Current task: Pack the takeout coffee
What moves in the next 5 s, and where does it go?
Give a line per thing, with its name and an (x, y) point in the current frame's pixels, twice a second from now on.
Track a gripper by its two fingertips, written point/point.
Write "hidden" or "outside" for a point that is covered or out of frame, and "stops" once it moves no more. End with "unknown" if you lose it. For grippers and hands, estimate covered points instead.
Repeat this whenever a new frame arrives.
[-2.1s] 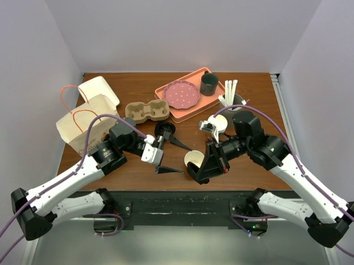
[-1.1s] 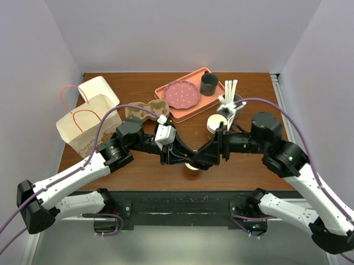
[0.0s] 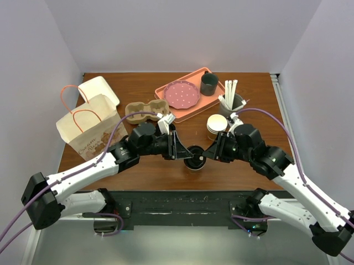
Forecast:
robot's left gripper: (190, 155)/(192, 155) (190, 154)/(192, 154) (191, 154)/(193, 154) (191, 153)/(194, 153) (174, 146)/(184, 146) (165, 148)/(174, 149) (165, 151)/(174, 153) (165, 152)/(174, 154) (166, 159)/(174, 161) (169, 157)/(177, 159) (174, 156)/(181, 158)
robot's right gripper: (203, 154)/(208, 154) (204, 156)/(208, 157) (205, 157)/(206, 157) (205, 157)/(205, 157) (207, 157)/(207, 157) (204, 159)/(204, 159) (202, 157)/(203, 157) (203, 158)/(203, 158) (203, 158)/(204, 158) (201, 157)/(207, 156) (196, 155)/(201, 155)

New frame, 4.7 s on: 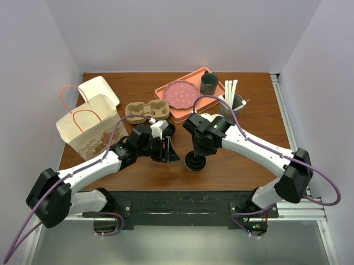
black cup lid: (195, 161) (195, 161) (194, 161) (195, 160) (194, 160) (192, 159) (192, 159) (192, 159) (191, 158) stops
robot's left gripper: (171, 156)/(179, 158) (176, 157)/(183, 158) (179, 157)/(184, 158) (180, 157)/(185, 158) (181, 158)/(185, 159) (175, 155)/(183, 156) (175, 152)/(182, 153) (180, 148)/(187, 150) (183, 152)/(189, 154) stops
robot's right gripper: (199, 155)/(205, 154) (195, 158)/(200, 158) (194, 159)/(198, 158) (194, 160)/(198, 159) (195, 160)/(199, 160) (191, 157)/(196, 157) (189, 155)/(196, 153) (193, 154)/(203, 155) (197, 161)/(205, 164) (195, 162)/(199, 165) (195, 163)/(198, 165)

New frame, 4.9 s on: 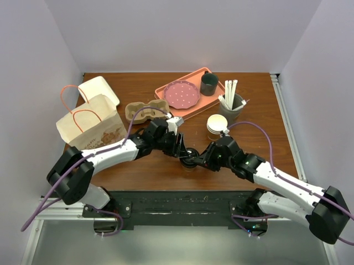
robot's left gripper: (181, 153)/(187, 155) (176, 156)/(183, 157) (176, 151)/(184, 151) (174, 152)/(181, 153) (173, 155)/(179, 156) (170, 157)/(177, 158) (169, 159)/(175, 160) (171, 159)/(176, 160) (171, 161)/(175, 161) (168, 157)/(175, 158) (161, 135)/(176, 138)
robot's right gripper: (195, 163)/(199, 165) (193, 156)/(201, 157) (194, 150)/(203, 151) (193, 156)/(200, 157) (192, 157)/(196, 158) (192, 156)/(195, 157) (192, 156)/(196, 157) (192, 156)/(196, 157) (193, 157)/(196, 157) (193, 156)/(199, 158) (187, 148)/(201, 148)

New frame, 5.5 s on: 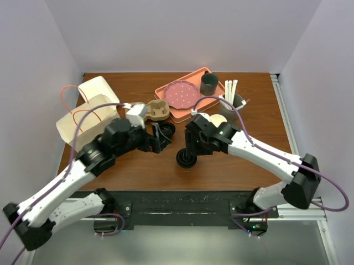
robot's left gripper: (154, 137)/(170, 141) (170, 150)/(179, 154) (173, 152)/(181, 156) (175, 151)/(183, 155) (178, 150)/(185, 154) (179, 150)/(186, 154) (179, 150)/(186, 154) (179, 150)/(186, 154) (176, 142)/(187, 147) (168, 135)/(183, 141) (147, 125)/(165, 130)
robot's right gripper: (187, 154)/(199, 153) (196, 169)/(203, 171) (193, 163)/(198, 165) (195, 164)/(198, 165) (196, 164)/(199, 165) (205, 150)/(209, 151) (203, 149)/(207, 150) (201, 153)/(204, 154) (199, 138)/(205, 138) (186, 141)/(199, 139) (180, 151)/(197, 145)

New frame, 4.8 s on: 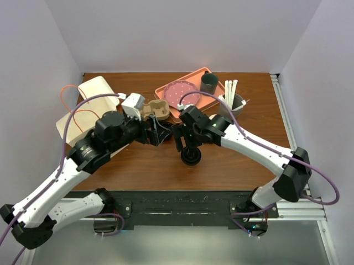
paper coffee cup: (191, 158) (191, 158) (191, 159) (215, 158) (243, 152) (250, 148) stops
black cup lid: (191, 155) (191, 155) (192, 156) (216, 155) (245, 149) (252, 145) stops
paper bag with orange handles: (94, 131) (94, 131) (94, 131) (94, 131) (94, 131) (94, 131) (94, 131) (94, 131) (94, 131) (97, 134) (109, 140)
robot's left gripper: (151, 124)/(169, 130) (145, 128)/(163, 133) (143, 129)/(161, 133) (142, 130)/(161, 135) (145, 132)/(163, 137) (136, 130)/(156, 134) (131, 122)/(152, 124) (102, 98)/(121, 94) (101, 101)/(115, 98) (111, 111)/(115, 111) (118, 123)/(118, 123)
robot's right gripper: (178, 147)/(196, 142) (182, 152)/(198, 147) (183, 156)/(198, 151) (203, 156)/(218, 154) (241, 144)/(255, 149) (247, 138)/(261, 145) (246, 124)/(263, 130) (233, 132)/(248, 135) (224, 127)/(238, 128) (219, 124)/(233, 125) (214, 120)/(229, 120)

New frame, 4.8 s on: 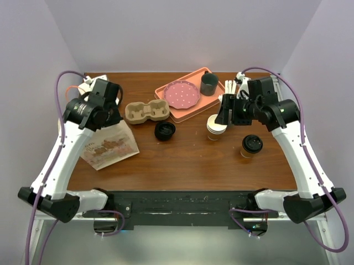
paper bag with orange handles: (99, 136) (129, 147) (150, 152) (169, 151) (178, 150) stops
robot's left gripper: (115, 120)/(115, 120) (141, 135)/(141, 135) (175, 139)/(175, 139) (191, 134)/(193, 134) (181, 125)/(195, 124) (142, 86)/(156, 83) (135, 98)/(147, 96) (139, 102)/(147, 100) (140, 107)/(148, 105) (142, 111)/(150, 109) (143, 111)/(150, 110)
robot's right gripper: (216, 121)/(230, 121) (214, 116)/(228, 116) (217, 115)/(232, 115) (218, 115)/(234, 115) (216, 118)/(231, 117) (215, 122)/(230, 122) stops

